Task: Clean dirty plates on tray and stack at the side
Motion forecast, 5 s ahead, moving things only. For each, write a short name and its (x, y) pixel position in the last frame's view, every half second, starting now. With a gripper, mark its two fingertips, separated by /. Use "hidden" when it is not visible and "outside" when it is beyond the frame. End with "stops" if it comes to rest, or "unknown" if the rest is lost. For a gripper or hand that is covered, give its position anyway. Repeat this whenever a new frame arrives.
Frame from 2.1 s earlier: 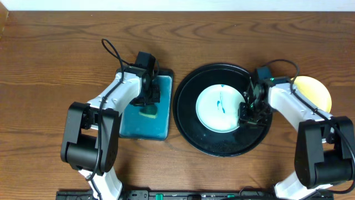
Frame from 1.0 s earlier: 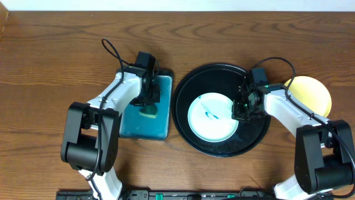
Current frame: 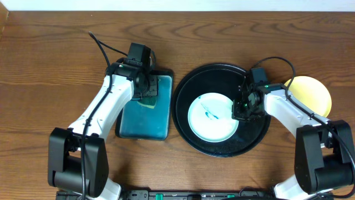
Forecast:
green and yellow sponge: (149, 92) (147, 91) (145, 89) (143, 88) (143, 88) (143, 88) (143, 86) (150, 96) (160, 91) (190, 100) (213, 109)
robot's left gripper: (147, 90)/(148, 90) (149, 85)/(150, 84) (143, 89)/(144, 89) (140, 88)/(141, 88) (140, 88)/(141, 88) (140, 88)/(141, 88) (140, 85)/(141, 85) (147, 94)/(149, 94) (162, 89)/(163, 89) (203, 100)/(204, 101) (212, 111)/(213, 112)

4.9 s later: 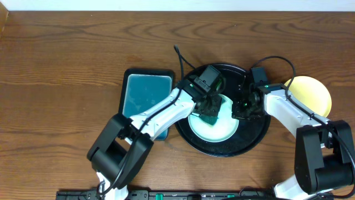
pale green plate: (214, 117) (214, 117) (214, 117) (214, 117) (213, 116) (213, 112) stops
green and yellow sponge: (214, 108) (211, 116) (203, 111) (211, 120) (210, 117) (201, 105) (194, 96) (198, 90) (212, 87) (207, 88) (196, 88)
robot's left gripper: (211, 109)/(213, 109) (207, 114)/(208, 114) (200, 110)/(201, 111) (213, 123)/(215, 123) (209, 121)/(211, 121) (198, 100)/(200, 99) (188, 98)/(189, 98) (197, 89)/(199, 89) (214, 82)/(215, 82) (205, 84)/(206, 84) (192, 87)/(193, 87)

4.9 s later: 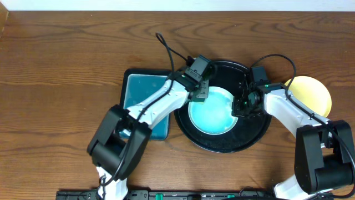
pale green plate: (214, 111) (214, 111) (214, 111) (215, 110) (222, 105) (230, 101) (231, 94) (231, 86) (229, 79) (228, 78) (230, 75)
green and yellow sponge: (201, 88) (173, 89) (146, 96) (148, 103) (148, 101) (149, 99) (149, 100) stops
robot's left gripper: (195, 87)/(196, 87) (166, 85)/(167, 85) (141, 97)/(142, 97) (146, 103)/(148, 103) (147, 99)/(148, 99) (147, 96)/(148, 96) (148, 101)/(150, 101) stops
robot's right gripper: (237, 114)/(237, 114) (238, 114)/(238, 114) (237, 114)/(237, 114) (237, 114)/(237, 114) (239, 115)/(239, 115) (253, 101)/(253, 101) (265, 96)/(265, 96) (261, 85)/(261, 85) (250, 75)/(250, 75) (243, 72)/(243, 72) (241, 63)/(241, 63)

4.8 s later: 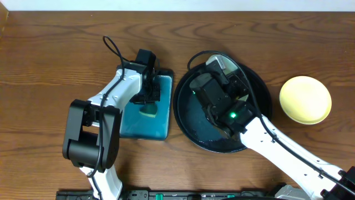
pale green plate: (227, 77) (233, 71) (235, 71) (238, 78) (277, 85) (296, 92) (301, 96) (306, 99) stops
robot's left gripper: (148, 101)/(150, 101) (148, 101)/(150, 101) (148, 101)/(150, 101) (148, 101)/(150, 101) (148, 101)/(150, 101) (148, 101)/(150, 101) (147, 101)/(151, 101) (138, 95)/(153, 94) (130, 98)/(149, 96) (118, 113)/(138, 109) (113, 116)/(134, 112)
robot's right gripper: (241, 70)/(241, 70) (245, 56)/(245, 56) (248, 58)/(248, 58) (265, 77)/(265, 77) (302, 94)/(302, 94) (324, 117)/(326, 123) (305, 104)/(313, 120) (263, 90)/(279, 99) (251, 92)/(275, 97) (259, 102)/(287, 106) (266, 112)/(297, 115)

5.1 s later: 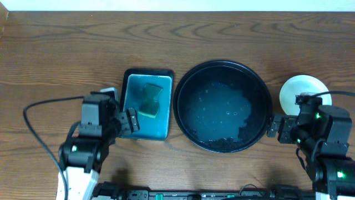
robot's left gripper: (110, 118)/(135, 113) (110, 119)/(134, 115) (110, 120)/(135, 115) (111, 120)/(135, 115) (111, 121)/(135, 116) (111, 121)/(135, 116) (111, 121)/(135, 116) (111, 121)/(135, 116) (111, 121)/(135, 116) (108, 123)/(133, 118) (103, 123)/(127, 118)
robot's right gripper: (268, 114)/(300, 116) (269, 114)/(301, 117) (269, 114)/(301, 117) (270, 118)/(303, 119) (263, 112)/(295, 110) (261, 110)/(292, 108) (257, 115)/(287, 112) stops

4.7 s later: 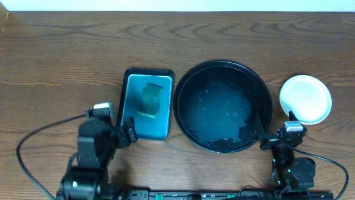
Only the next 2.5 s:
robot's left gripper: (106, 122)/(131, 118) (102, 117)/(126, 114) (101, 113)/(128, 113) stops

